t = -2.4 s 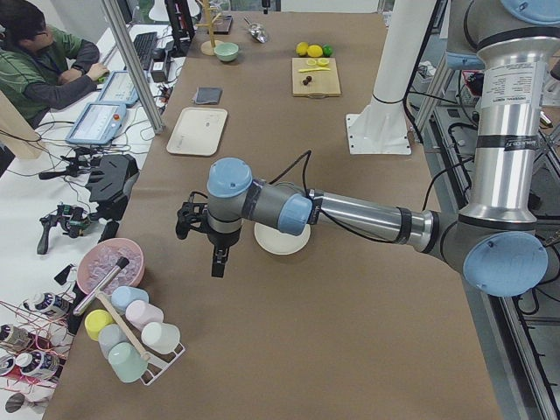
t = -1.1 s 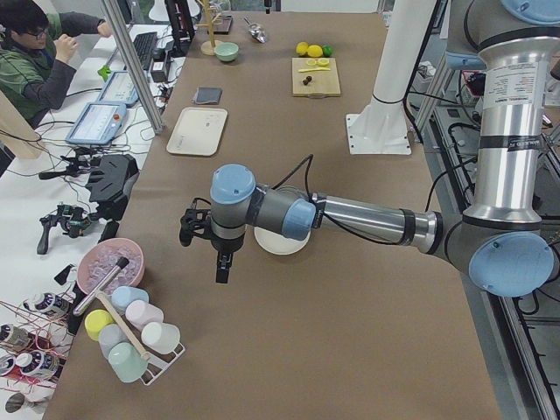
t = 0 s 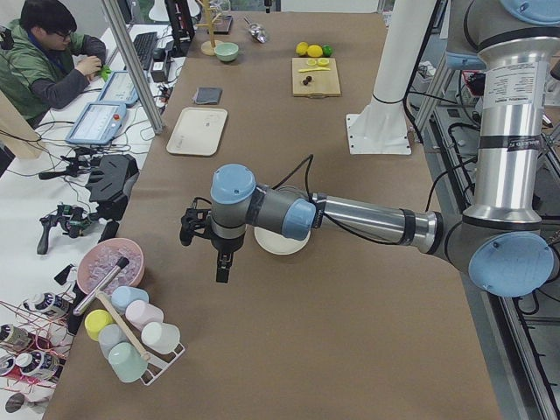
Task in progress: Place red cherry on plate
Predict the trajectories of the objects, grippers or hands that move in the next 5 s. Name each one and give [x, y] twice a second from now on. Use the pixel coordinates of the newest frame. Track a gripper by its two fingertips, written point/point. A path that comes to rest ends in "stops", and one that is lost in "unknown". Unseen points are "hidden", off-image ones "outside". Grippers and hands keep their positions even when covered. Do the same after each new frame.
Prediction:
round cream plate: [282, 231] [282, 231] [282, 231] [282, 231] [282, 231] [282, 231] [282, 230] [283, 227] [278, 214] [256, 181] [253, 156]
left gripper: [221, 283]/[223, 280] [220, 280]/[222, 277] [218, 270]/[219, 268] [220, 253]/[222, 250] [240, 253]/[242, 250] [259, 262]/[261, 258] [270, 265]/[272, 260] [273, 260]/[274, 256] [266, 251]/[268, 247] [244, 222]/[246, 217] [250, 185]/[251, 181]

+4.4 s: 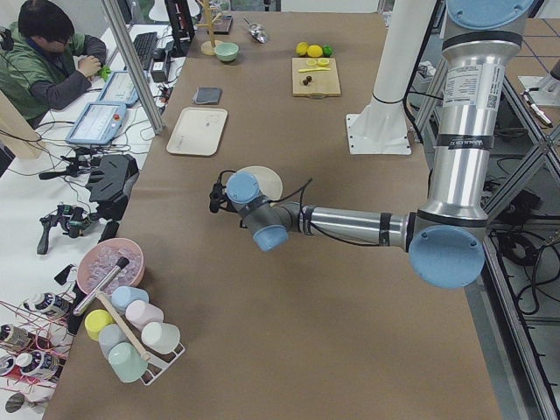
round cream plate: [256, 186] [253, 160] [251, 135] [262, 133] [272, 130] [283, 128] stops
left gripper: [243, 228]/[245, 223] [249, 190]/[250, 187] [254, 156]/[255, 152] [263, 152]/[265, 150] [272, 149]/[275, 147] [280, 146]/[284, 144] [270, 150]/[275, 148] [260, 153]/[266, 152] [255, 155]/[261, 154] stops
right gripper: [266, 12]/[269, 12] [264, 18]/[267, 17] [263, 23]/[265, 23] [268, 34]/[270, 33] [273, 45]/[275, 44] [278, 56]/[280, 55] [289, 68]/[292, 65] [300, 79]/[304, 76] [305, 84]/[310, 81] stops

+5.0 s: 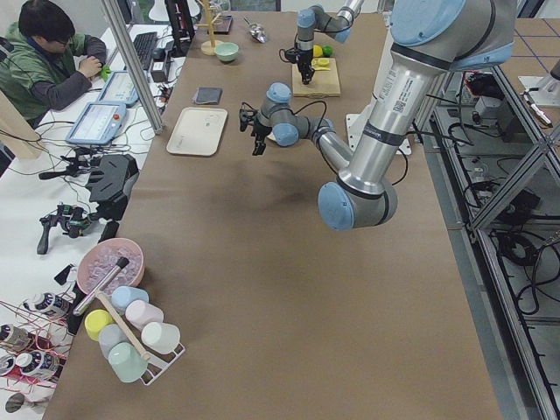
dark red cherry pair: [307, 81] [299, 83] [289, 95] [282, 111] [283, 116] [284, 121] stops
left gripper: [255, 155]/[261, 154] [247, 156]/[253, 155] [237, 160]/[243, 159] [229, 165]/[234, 164] [227, 166]/[232, 165] [225, 167]/[230, 166] [221, 173]/[225, 172] [207, 200]/[211, 200] [195, 232]/[199, 231] [193, 274]/[196, 273] [195, 307]/[198, 305]
right gripper: [305, 84]/[310, 81] [297, 87]/[302, 83] [287, 98]/[292, 95] [279, 113]/[284, 110] [279, 115]/[285, 112] [280, 118]/[285, 114] [278, 113]/[283, 109] [270, 76]/[273, 73] [263, 48]/[266, 46] outside outside

